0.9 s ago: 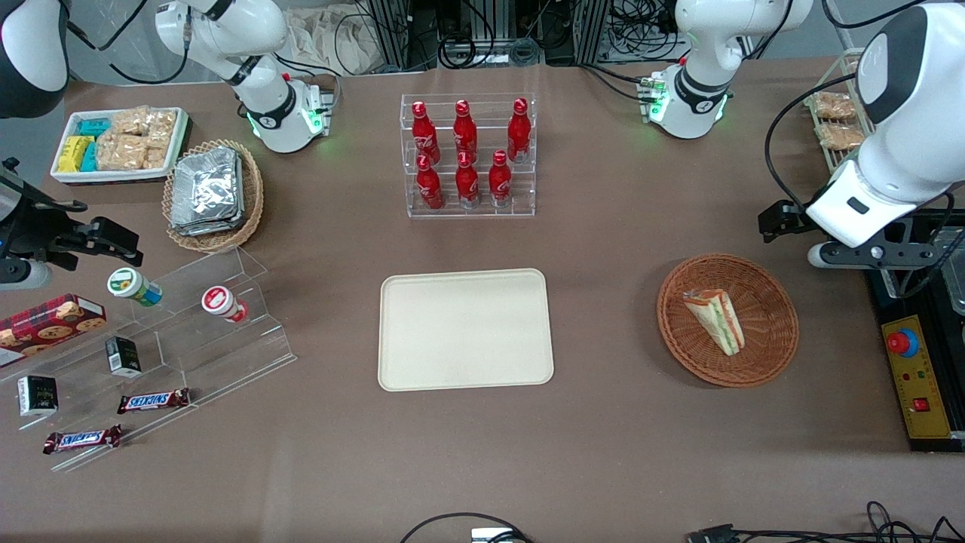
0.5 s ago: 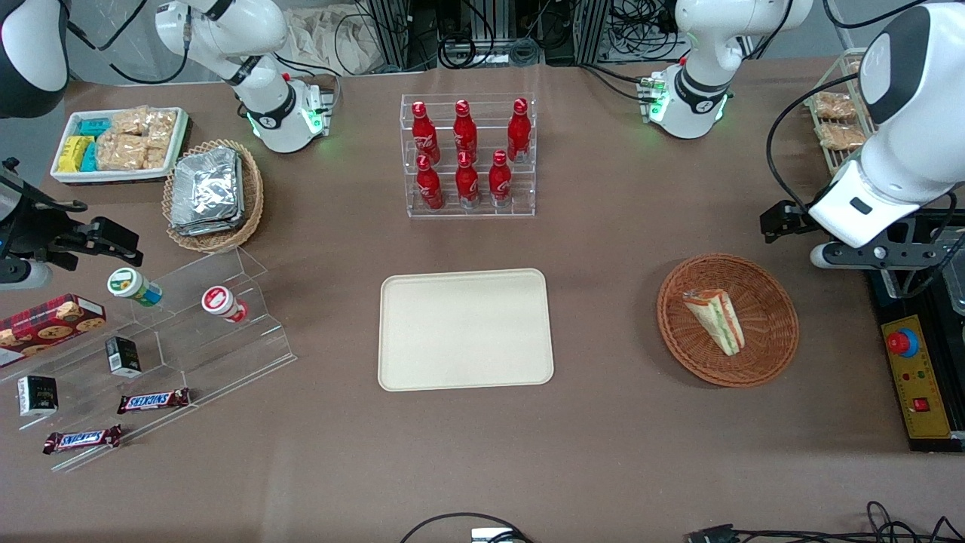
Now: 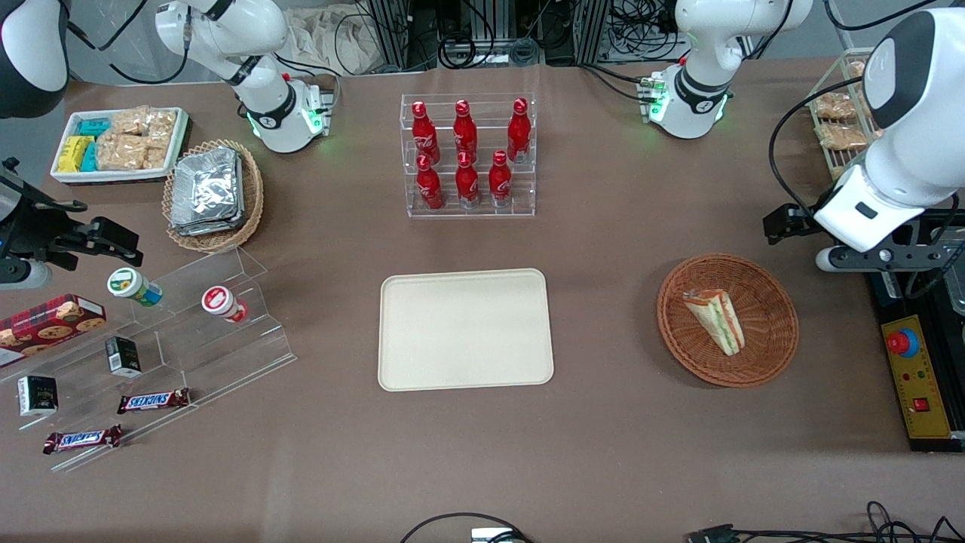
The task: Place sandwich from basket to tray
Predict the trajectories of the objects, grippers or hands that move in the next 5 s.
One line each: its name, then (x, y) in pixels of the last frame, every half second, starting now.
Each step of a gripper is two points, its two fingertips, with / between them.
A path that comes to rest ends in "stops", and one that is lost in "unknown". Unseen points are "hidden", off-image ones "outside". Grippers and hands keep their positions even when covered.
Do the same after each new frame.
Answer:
wrapped triangular sandwich: (716, 320) (716, 320) (716, 320) (716, 320) (716, 320) (722, 317) (718, 305) (655, 308) (582, 312) hidden hidden
gripper: (773, 239)/(833, 237) (746, 261)/(794, 243) (732, 298)/(773, 278) (713, 321)/(749, 301) (699, 328)/(730, 309) (707, 320)/(719, 312) (717, 300)/(728, 297) (646, 300)/(656, 301) (574, 308)/(584, 309) (539, 316)/(548, 317) (526, 320)/(534, 321)

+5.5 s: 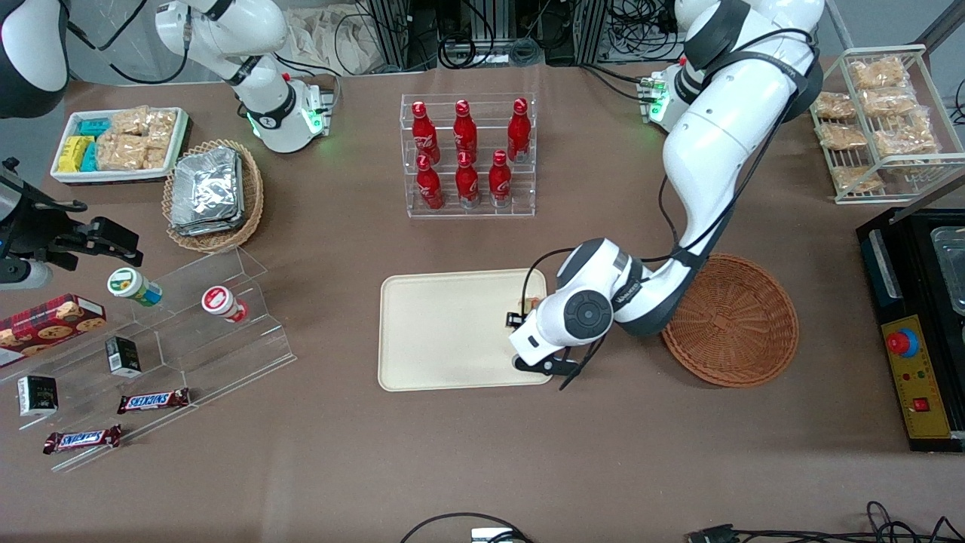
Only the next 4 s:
gripper: (517, 325)/(545, 328) (597, 318)/(646, 318) (760, 273)/(819, 277) (785, 232)/(847, 235) (767, 231)/(828, 233) (774, 230)/(836, 230) stops

